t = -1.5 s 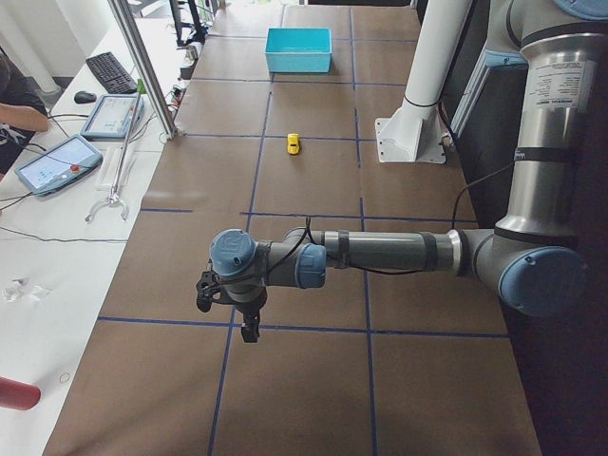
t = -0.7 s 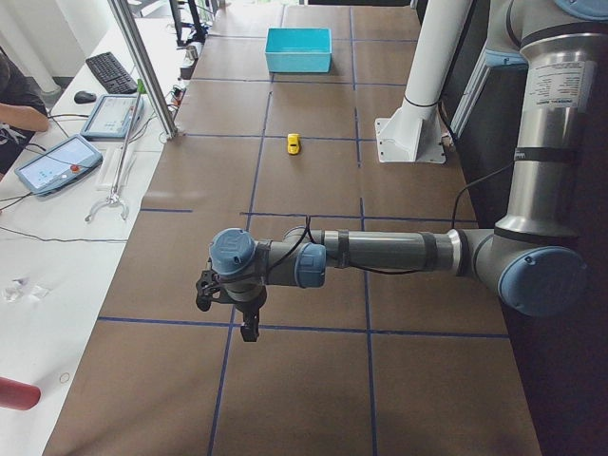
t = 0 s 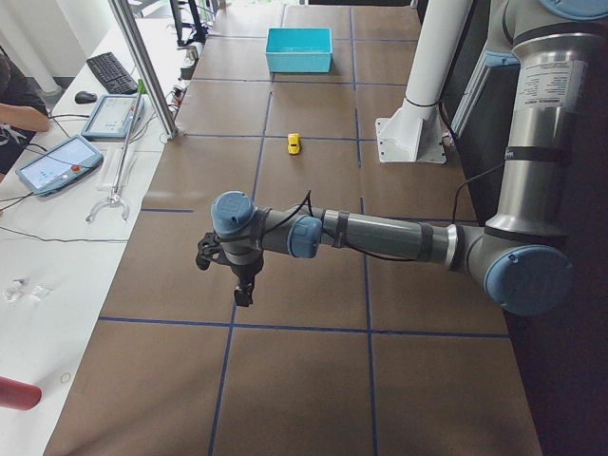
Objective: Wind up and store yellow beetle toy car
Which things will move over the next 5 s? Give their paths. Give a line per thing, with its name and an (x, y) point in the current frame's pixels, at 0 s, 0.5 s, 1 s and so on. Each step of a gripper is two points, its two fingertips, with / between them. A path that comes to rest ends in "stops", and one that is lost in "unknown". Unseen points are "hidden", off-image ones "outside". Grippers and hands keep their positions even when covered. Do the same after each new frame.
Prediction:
left gripper: (242, 305)/(246, 294) (260, 248)/(266, 240) (278, 190)/(286, 186) (296, 133)/(306, 132) (299, 111)/(319, 105) (293, 107)/(317, 103) (283, 112)/(307, 113) (277, 116)/(300, 117) (277, 123)/(300, 125) (277, 131)/(300, 134) (281, 133)/(303, 135)

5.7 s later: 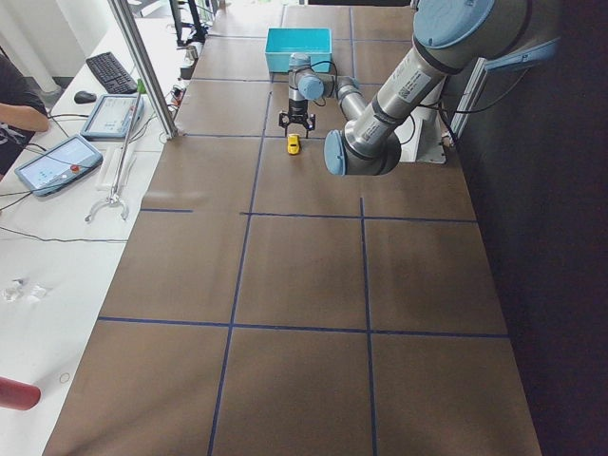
yellow beetle toy car: (294, 143) (294, 139) (294, 135) (292, 131) (291, 129) (291, 133) (291, 135) (291, 135) (291, 139) (290, 143) (289, 148)
left gripper: (286, 136)/(307, 138) (287, 132)/(304, 133) (288, 128)/(301, 128) (287, 124)/(299, 124) (286, 122)/(298, 122) (285, 124)/(298, 125) (285, 126)/(298, 127) (286, 127)/(298, 128) (285, 130)/(298, 131) (284, 135)/(297, 136) (283, 141)/(296, 142)

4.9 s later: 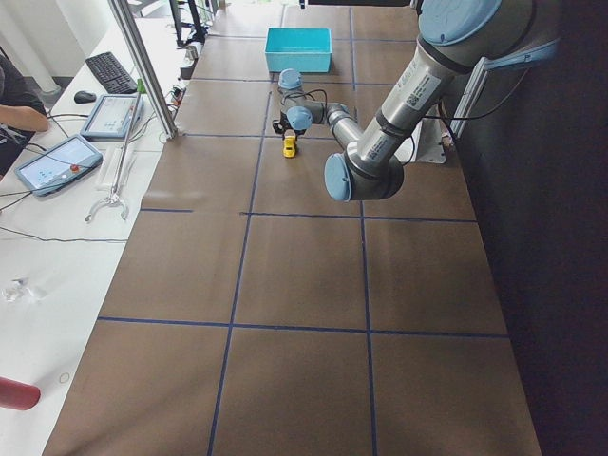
yellow beetle toy car: (290, 146) (289, 152) (290, 155) (292, 130) (293, 90) (294, 76) stops
left gripper: (283, 139)/(296, 140) (283, 145)/(297, 146) (284, 148)/(298, 149) (282, 149)/(299, 150) (279, 148)/(301, 150) (275, 153)/(299, 155) (271, 160)/(295, 162) (255, 169)/(280, 166) (238, 177)/(265, 170) (232, 211)/(255, 203) (232, 262)/(249, 253)
right gripper: (302, 8)/(303, 5) (305, 7)/(306, 5) (306, 7)/(307, 4) (307, 6)/(308, 3) (307, 6)/(308, 3) (305, 5)/(306, 3) (302, 5)/(304, 3) (297, 17)/(292, 13) (291, 29)/(280, 24) (294, 40)/(279, 36) (301, 50)/(284, 48)

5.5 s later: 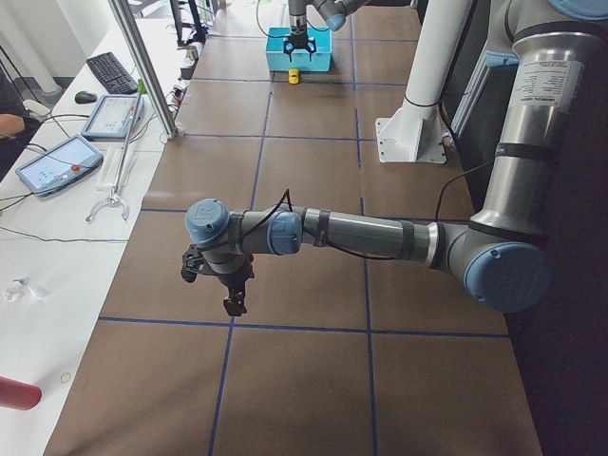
yellow beetle toy car: (294, 76) (294, 76) (294, 76) (294, 76) (294, 76) (295, 76) (295, 70) (294, 64) (295, 53) (298, 38) (301, 39)
left gripper: (233, 315)/(241, 306) (238, 320)/(244, 309) (246, 326)/(250, 314) (259, 333)/(261, 320) stops
right gripper: (310, 60)/(290, 61) (306, 64)/(286, 65) (304, 68)/(284, 68) (303, 69)/(283, 69) (304, 73)/(285, 73) (301, 72)/(290, 72) (300, 66)/(289, 66) (300, 60)/(288, 60) (301, 49)/(290, 49) (303, 34)/(292, 34) (306, 37)/(295, 37)

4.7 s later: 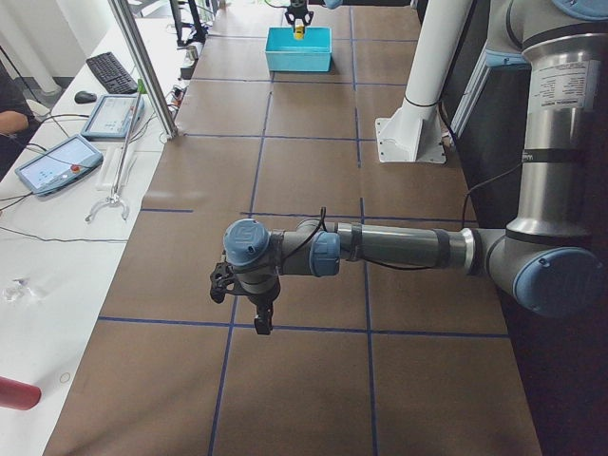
yellow beetle toy car: (299, 32) (301, 43) (303, 49) stops
right gripper: (304, 28)/(294, 28) (307, 42)/(296, 42) (310, 48)/(296, 48) (313, 50)/(295, 50) (308, 33)/(297, 32) (303, 16)/(300, 13) outside outside outside outside outside

